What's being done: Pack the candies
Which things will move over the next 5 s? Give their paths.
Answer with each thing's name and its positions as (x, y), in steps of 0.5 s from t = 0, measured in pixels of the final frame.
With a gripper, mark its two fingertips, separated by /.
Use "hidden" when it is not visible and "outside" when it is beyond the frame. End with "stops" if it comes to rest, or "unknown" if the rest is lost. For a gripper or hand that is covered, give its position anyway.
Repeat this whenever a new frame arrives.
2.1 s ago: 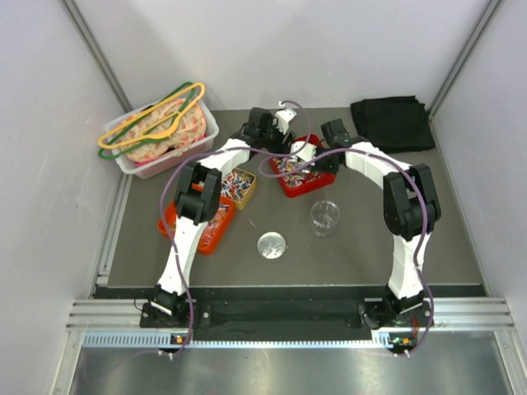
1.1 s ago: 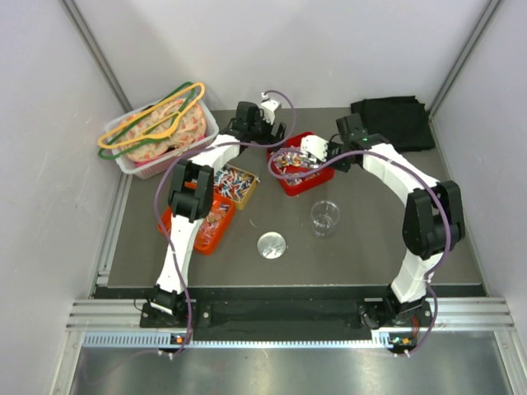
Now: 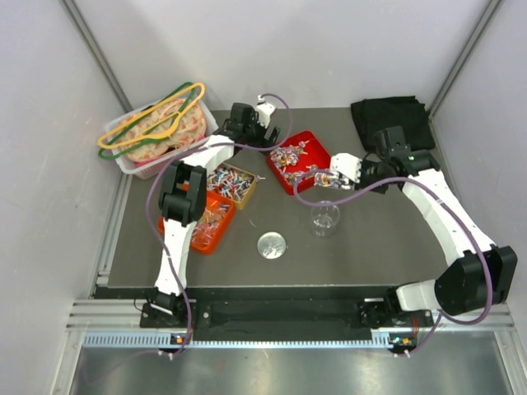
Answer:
clear plastic scoop: (328, 179) (334, 205) (334, 209) (333, 209) (329, 212) (327, 214) (326, 213) (317, 193) (299, 159) (293, 155) (293, 161)
robot's right gripper: (365, 185)/(366, 184) (377, 207)/(377, 205) (379, 205)/(379, 203) (378, 199)/(378, 197) (376, 195)/(375, 193) (373, 192)/(373, 190) (371, 184)/(371, 182) (366, 159)/(365, 157) (340, 138)/(340, 136) (340, 141)/(340, 139) (344, 142)/(344, 141)

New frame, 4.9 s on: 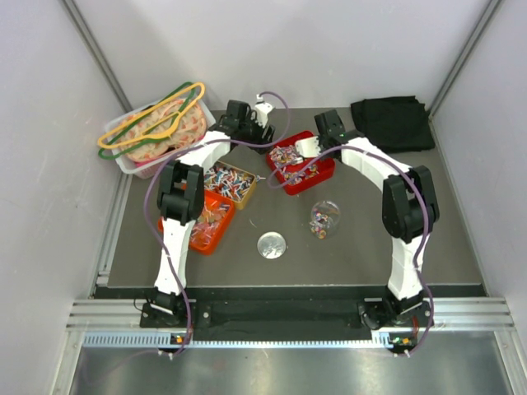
red candy tray: (301, 162) (300, 163) (298, 163) (296, 164) (291, 162) (286, 160) (285, 159) (284, 159) (283, 159) stops
clear plastic scoop: (293, 161) (290, 162) (287, 162) (283, 161) (278, 159) (274, 158) (272, 157) (270, 156) (269, 156) stops
robot's left gripper: (259, 139)/(272, 148) (262, 143)/(270, 149) (265, 145)/(270, 149) (267, 146)/(267, 146) (264, 145)/(265, 146) (258, 143)/(259, 143) (258, 143)/(258, 143) (258, 141)/(258, 141) (258, 140)/(258, 140) (256, 141)/(256, 141) (254, 137)/(255, 137)
robot's right gripper: (344, 141)/(344, 140) (336, 144)/(335, 142) (331, 143)/(330, 142) (325, 147)/(324, 146) (323, 148)/(322, 146) (316, 147)/(316, 145) (315, 146)/(315, 145) (314, 147)/(314, 145) (313, 147)/(312, 146) (310, 147)/(310, 146) (307, 149)/(307, 147)

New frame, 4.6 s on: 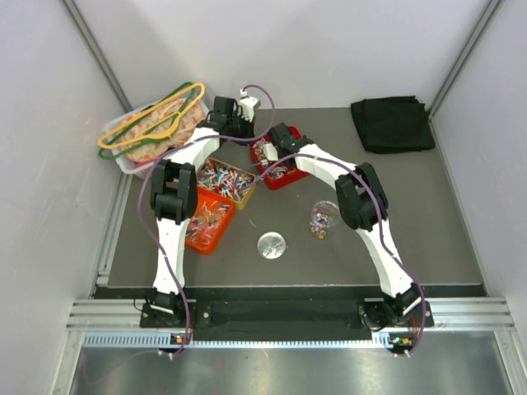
red candy tray: (282, 157) (279, 156) (276, 155) (264, 159) (247, 168) (247, 168) (248, 168) (249, 169) (249, 169) (250, 170) (252, 174)
clear plastic scoop: (268, 156) (265, 154) (263, 152) (256, 156) (245, 168) (246, 168) (247, 170) (248, 171) stops
robot's left gripper: (256, 140)/(256, 140) (254, 137)/(254, 137) (254, 132)/(254, 132) (262, 120)/(262, 120) (279, 129)/(279, 129) (254, 113)/(254, 113) (232, 129)/(232, 129) (226, 126)/(226, 126) (230, 133)/(234, 135) (220, 141)/(231, 148) (226, 151)/(232, 156)
robot's right gripper: (310, 147)/(310, 146) (307, 149)/(307, 147) (304, 151)/(304, 150) (293, 165)/(293, 164) (283, 170)/(283, 169) (284, 172)/(284, 170) (286, 173)/(286, 172) (286, 174)/(287, 173) (287, 176)/(287, 174) (287, 176)/(287, 175) (290, 179)/(290, 178)

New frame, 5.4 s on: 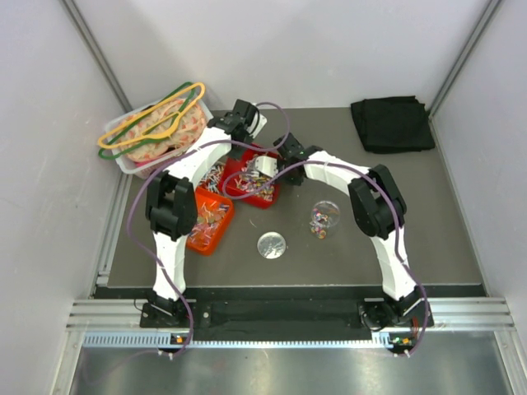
red candy tray: (252, 176) (253, 177) (255, 176) (267, 169) (281, 162) (288, 164) (290, 162) (288, 162) stops
clear plastic scoop: (251, 174) (255, 171) (260, 168) (285, 178) (314, 190) (326, 204) (327, 212) (326, 214) (325, 215) stops
robot's left gripper: (228, 155)/(230, 157) (232, 157)/(233, 157) (238, 153)/(238, 153) (248, 147)/(248, 148) (261, 141)/(261, 141) (270, 147)/(270, 147) (271, 144)/(272, 145) (266, 147)/(267, 147) stops
robot's right gripper: (292, 181)/(292, 179) (294, 180)/(294, 179) (301, 172)/(301, 170) (331, 182)/(331, 180) (363, 196)/(363, 194) (380, 204)/(379, 202) (384, 203)/(384, 201) (381, 197)/(381, 195) (377, 189)/(376, 187) (373, 186)/(372, 184) (368, 185)/(367, 184)

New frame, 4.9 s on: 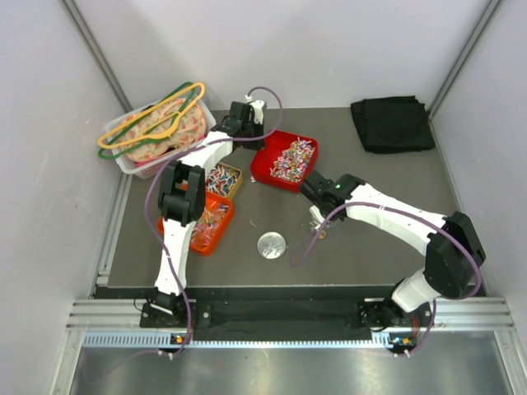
red candy tray: (284, 160) (284, 160) (282, 159) (286, 151) (288, 150) (286, 156) (287, 151) (289, 153) (288, 155) (286, 156) (282, 160)
clear plastic scoop: (324, 219) (324, 217) (318, 186) (308, 164) (301, 152) stops
robot's left gripper: (264, 146)/(264, 146) (264, 146)/(264, 146) (263, 144)/(263, 144) (270, 132)/(270, 132) (267, 132)/(268, 132) (268, 143)/(269, 143) (269, 139)/(269, 139) (272, 141)/(272, 141) (272, 143)/(273, 143) (274, 142)/(274, 142) (262, 148)/(262, 148)
robot's right gripper: (369, 185)/(368, 184) (369, 181)/(368, 180) (368, 155)/(367, 153) (368, 137)/(368, 135) (364, 120)/(364, 118) (346, 115)/(346, 114) (355, 114)/(354, 112) stops

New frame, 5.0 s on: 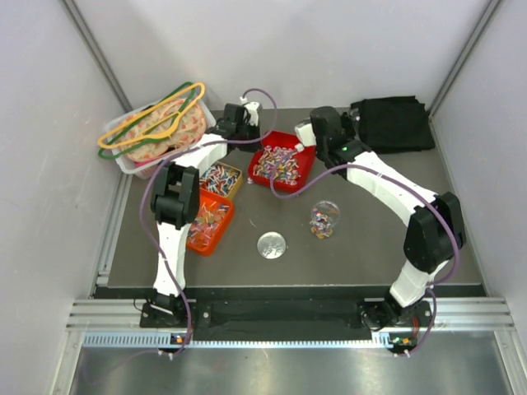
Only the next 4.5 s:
red candy tray: (282, 161) (278, 168) (277, 168) (275, 168) (274, 172) (273, 177) (272, 181) (272, 182) (275, 183) (277, 183)
clear plastic scoop: (298, 153) (287, 168) (283, 168) (280, 169) (273, 169) (265, 174) (262, 179) (262, 182) stops
robot's left gripper: (262, 148)/(262, 148) (261, 151)/(261, 151) (260, 150)/(260, 150) (260, 149)/(260, 150) (258, 152)/(258, 152) (257, 156)/(258, 156) (258, 160)/(259, 160) stops
robot's right gripper: (356, 112)/(355, 111) (334, 128)/(333, 126) (325, 131)/(324, 129) (324, 135)/(323, 134) (312, 138)/(310, 137) (307, 147)/(306, 146) (301, 158)/(300, 156) (301, 167)/(300, 166) (301, 176)/(301, 174) (301, 182)/(300, 180)

